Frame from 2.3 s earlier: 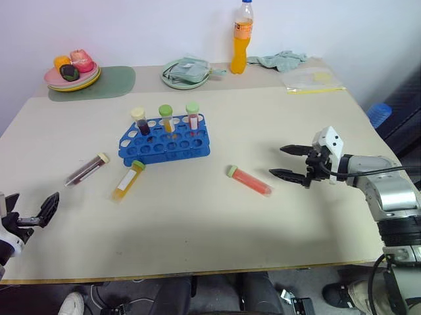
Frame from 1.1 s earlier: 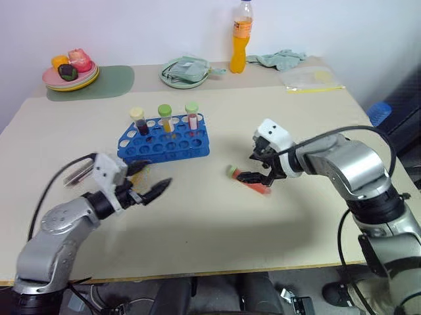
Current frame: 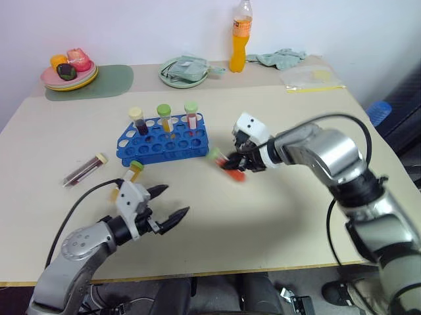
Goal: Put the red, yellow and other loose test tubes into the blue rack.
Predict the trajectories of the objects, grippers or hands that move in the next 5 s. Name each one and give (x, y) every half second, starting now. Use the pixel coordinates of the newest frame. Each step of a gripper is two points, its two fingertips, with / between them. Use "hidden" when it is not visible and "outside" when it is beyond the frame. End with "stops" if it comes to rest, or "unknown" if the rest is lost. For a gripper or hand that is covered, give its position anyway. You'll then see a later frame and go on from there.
red test tube with green cap: (226, 165) (183, 117) (193, 123) (187, 125) (187, 129) (187, 133) (187, 135) (185, 136) (182, 136) (186, 135) (188, 135)
yellow test tube with green cap: (126, 182) (126, 182) (122, 183) (120, 184) (119, 184) (119, 184) (117, 185) (115, 186) (113, 186) (118, 184) (120, 184)
dark test tube with cream cap: (85, 170) (85, 170) (81, 173) (78, 174) (77, 174) (77, 174) (76, 175) (73, 176) hidden (78, 173) hidden
left gripper: (168, 186)/(189, 207) (130, 151)/(157, 160) (122, 150)/(152, 157) (125, 152)/(153, 159) (89, 148)/(121, 156) (54, 144)/(89, 153) (66, 167)/(87, 176) (78, 157)/(96, 166) (111, 182)/(130, 194) (111, 173)/(128, 182) (113, 173)/(127, 182)
right gripper: (228, 157)/(220, 166) (187, 110)/(176, 116) (198, 116)/(187, 121) (191, 118)/(181, 123) (199, 114)/(185, 122) (206, 110)/(189, 122) (211, 114)/(193, 129) (211, 129)/(195, 147) (202, 135)/(188, 156) (199, 154)/(190, 178) (195, 163)/(189, 189)

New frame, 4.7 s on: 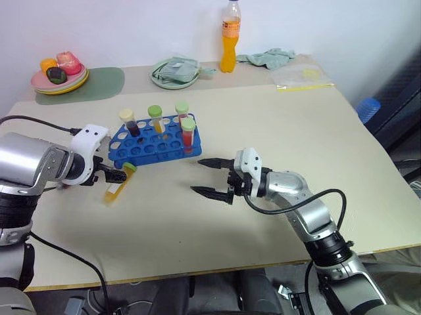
yellow test tube with green cap: (120, 184) (120, 184) (109, 187) (130, 98) (155, 123) (163, 126) (166, 135) (164, 139) (166, 138) (162, 139) (162, 139)
dark test tube with cream cap: (78, 173) hidden (78, 173) (83, 171) (83, 171) (83, 171) (83, 171) (81, 171) (83, 171) (79, 172) (53, 110)
left gripper: (111, 169)/(127, 177) (115, 176)/(128, 184) (107, 182)/(115, 188) (124, 100)/(138, 100) (149, 123)/(162, 123) (157, 126)/(169, 127) (158, 130)/(175, 132) (112, 116)/(147, 116) (55, 140)/(89, 148) (80, 164)/(97, 175) (47, 105)/(60, 108)
right gripper: (197, 161)/(190, 187) (194, 164)/(187, 191) (194, 165)/(187, 192) (189, 166)/(182, 192) (192, 162)/(184, 188) (192, 162)/(184, 188) (192, 162)/(184, 188) (193, 161)/(184, 188) (192, 161)/(184, 186) (191, 159)/(182, 183) (195, 160)/(184, 184)

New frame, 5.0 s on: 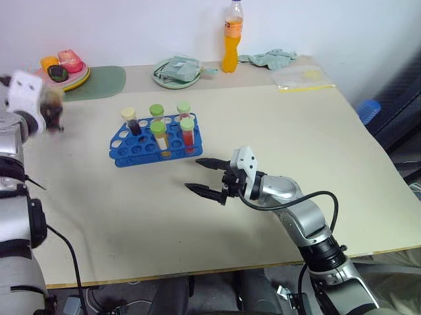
dark test tube with cream cap: (53, 110) (104, 123) (131, 129) (137, 129) (142, 128) (148, 131) (149, 131) (150, 131) (151, 131) (145, 105) (123, 118)
left gripper: (47, 105)/(60, 108) (98, 117)/(113, 119) (122, 125)/(140, 125) (121, 128)/(146, 129) (121, 132)/(151, 132) (120, 132)/(152, 132) (124, 131)/(154, 132) (135, 131)/(158, 134) (142, 133)/(159, 136) (138, 113)/(152, 113) (117, 128)/(131, 126)

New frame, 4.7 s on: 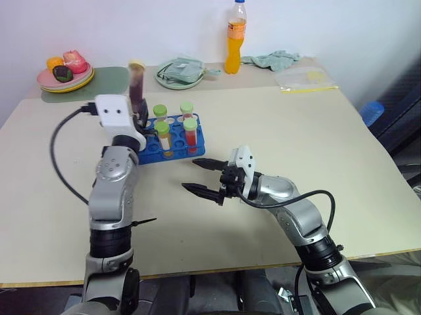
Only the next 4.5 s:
dark test tube with cream cap: (136, 89) (114, 138) (96, 177) (97, 177) (89, 178) (81, 175) (94, 148) (122, 122) (134, 131) (136, 132)
left gripper: (130, 100)/(144, 98) (108, 146)/(122, 144) (87, 179)/(105, 178) (74, 159)/(112, 160) (71, 167)/(108, 167) (70, 172)/(98, 170) (86, 148)/(102, 146) (113, 116)/(130, 114) (126, 125)/(141, 123) (127, 127)/(142, 125)

